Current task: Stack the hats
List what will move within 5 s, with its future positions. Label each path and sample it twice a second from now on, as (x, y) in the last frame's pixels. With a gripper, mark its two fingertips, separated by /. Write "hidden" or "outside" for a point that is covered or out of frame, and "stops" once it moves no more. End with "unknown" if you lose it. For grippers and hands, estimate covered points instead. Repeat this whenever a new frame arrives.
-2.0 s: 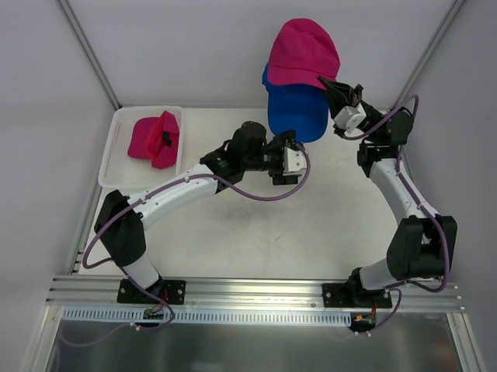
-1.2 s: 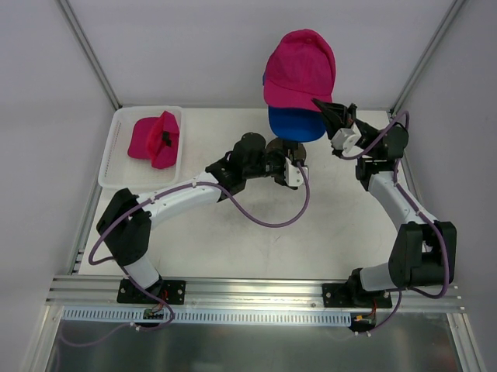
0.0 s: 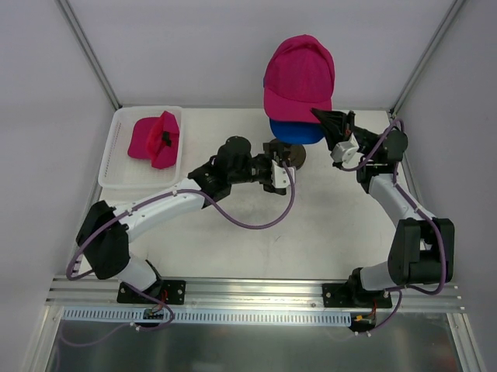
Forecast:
robot's left gripper: (291, 150)/(292, 177) (258, 150)/(268, 178) (237, 111)/(252, 116) (256, 117)/(266, 108) (261, 113)/(269, 104) (266, 103)/(272, 96) (270, 105)/(274, 100) (276, 112)/(276, 112) (282, 117)/(282, 116) (277, 130)/(282, 124) (221, 98)/(235, 97)
robot's right gripper: (310, 112)/(311, 111) (307, 131)/(319, 102) (326, 119)/(349, 92) (337, 134)/(358, 124) (339, 125)/(350, 130) (328, 118)/(335, 125) (325, 115)/(329, 122) (325, 111)/(328, 117) (326, 107)/(326, 108) (350, 79)/(357, 89) (356, 73)/(374, 78)

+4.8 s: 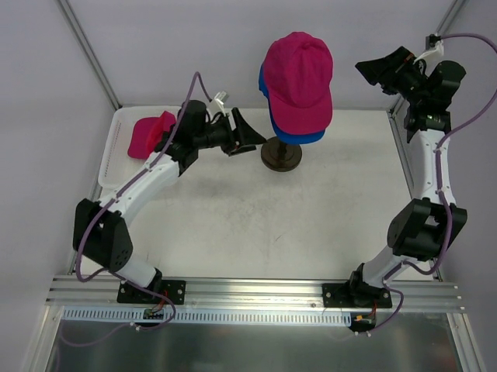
magenta cap: (298, 83) (298, 83) (298, 83) (309, 83) (314, 85) (312, 86) (312, 86) (312, 87) (311, 87) (311, 88) (309, 92)
blue cap: (295, 100) (295, 100) (295, 100) (305, 101) stops
robot's left gripper: (255, 145)/(265, 139) (226, 45)/(241, 48) (254, 77)/(267, 82) (259, 76)/(273, 86) (271, 100)/(283, 109) (290, 121)/(300, 131) (268, 98)/(278, 106) (266, 41)/(277, 46) (269, 55)/(276, 58) (272, 65)/(273, 66) (270, 69)/(272, 69)
robot's right gripper: (358, 65)/(372, 72) (355, 86)/(375, 89) (345, 113)/(364, 109) (345, 117)/(363, 116) (353, 98)/(371, 99) (340, 80)/(356, 81) (338, 68)/(354, 69) (331, 78)/(346, 78) (325, 82)/(341, 78) (323, 85)/(339, 80) (321, 100)/(337, 92)

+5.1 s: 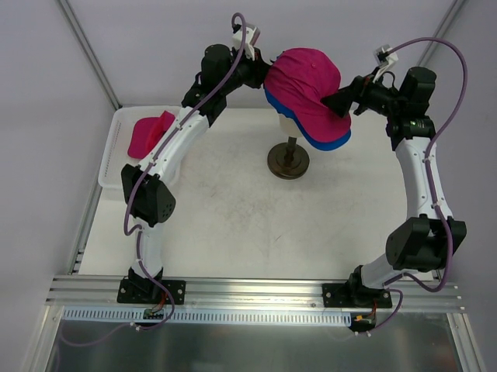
robot's left gripper: (270, 67)/(272, 68) (268, 64)/(274, 67) (268, 64)/(274, 67) (268, 64)/(274, 67) (270, 68)/(274, 70) (271, 72)/(275, 73) (265, 69)/(276, 74) (252, 55)/(276, 66) (224, 73)/(249, 82) (243, 104)/(253, 109) (258, 90)/(268, 95)
robot's right gripper: (321, 100)/(337, 92) (344, 70)/(361, 65) (336, 99)/(352, 92) (322, 109)/(340, 98) (318, 108)/(338, 96) (317, 114)/(338, 99) (317, 115)/(338, 99) (318, 114)/(339, 102) (321, 118)/(336, 111) (349, 105)/(360, 110) (333, 118)/(341, 124)

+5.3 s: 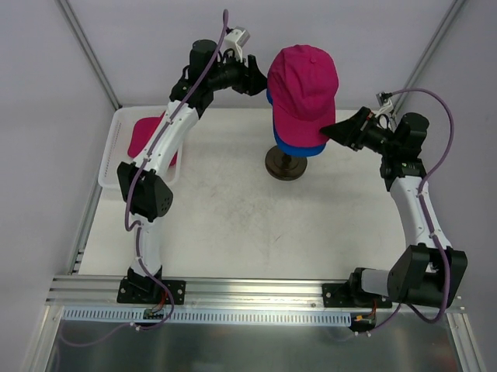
blue cap: (301, 109) (290, 109) stops
magenta cap with black strap: (155, 140) (155, 140) (155, 140) (155, 140) (155, 140) (155, 140) (155, 140) (156, 141) (156, 141) (154, 135) (174, 73)
robot's left gripper: (261, 78)/(272, 83) (258, 79)/(274, 84) (137, 79)/(160, 77) (157, 129)/(174, 127) (167, 120)/(173, 119) (167, 120)/(172, 119) (164, 122)/(173, 120) (166, 129)/(175, 127) (169, 126)/(176, 124) (161, 102)/(162, 102) (161, 43)/(161, 43)
robot's right gripper: (320, 129)/(329, 133) (302, 139)/(310, 140) (340, 129)/(354, 130) (341, 136)/(358, 137) (341, 142)/(359, 142) (343, 138)/(362, 137) (343, 139)/(362, 138) (343, 139)/(361, 139) (343, 139)/(361, 139) (339, 131)/(357, 130) (319, 104)/(342, 89)

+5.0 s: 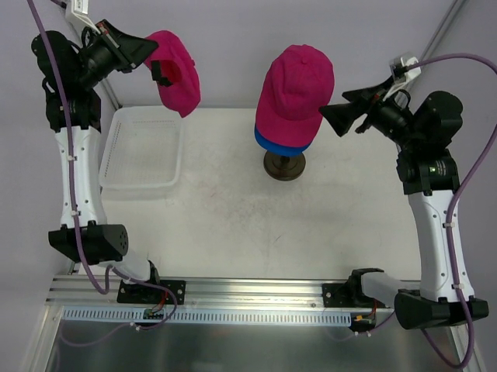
magenta cap with black strap: (174, 73) (241, 132) (238, 147) (235, 146) (236, 147) (243, 151) (214, 130) (162, 106) (186, 153) (211, 199) (218, 226)
robot's left gripper: (157, 41)/(157, 41) (227, 90)/(227, 91) (237, 106)/(238, 107) (221, 111)/(232, 123) (160, 134)/(187, 161) (182, 150)/(200, 177) (192, 136)/(198, 148) (132, 126)/(134, 127) (139, 156)/(140, 157) (184, 187)/(185, 189) (193, 186)/(194, 189)
robot's right gripper: (321, 107)/(344, 94) (250, 132)/(267, 107) (234, 136)/(254, 111) (241, 120)/(241, 120) (240, 112)/(240, 112) (244, 113)/(244, 113) (231, 94)/(231, 94) (240, 151)/(257, 124) (227, 141)/(242, 113) (210, 166)/(215, 139) (215, 187)/(215, 162)

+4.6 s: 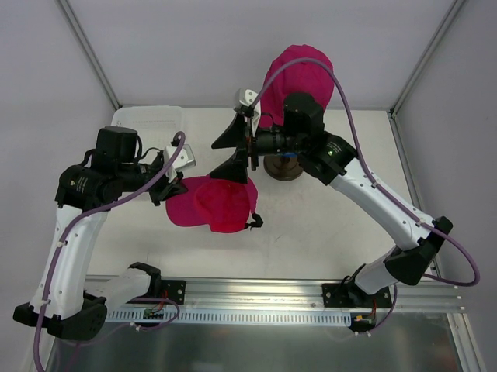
magenta cap with black strap: (214, 203) (219, 232) (218, 229) (217, 227) (217, 227) (217, 227) (217, 227) (217, 227) (223, 231) (251, 210) (256, 224)
robot's left gripper: (188, 188)/(188, 189) (195, 184)/(196, 188) (197, 199)/(201, 214) (175, 206)/(185, 204) (173, 227)/(183, 225) (197, 178)/(204, 189) (210, 173)/(208, 186) (215, 192)/(211, 203) (210, 204)/(210, 205) (231, 179)/(230, 181) (247, 194)/(247, 195)
robot's right gripper: (210, 174)/(212, 147) (213, 187)/(213, 165) (225, 202)/(227, 180) (260, 181)/(268, 156) (270, 169)/(282, 147) (274, 168)/(286, 146) (284, 166)/(297, 146) (287, 168)/(300, 148) (287, 168)/(301, 148) (288, 174)/(302, 154) (264, 204)/(272, 183)

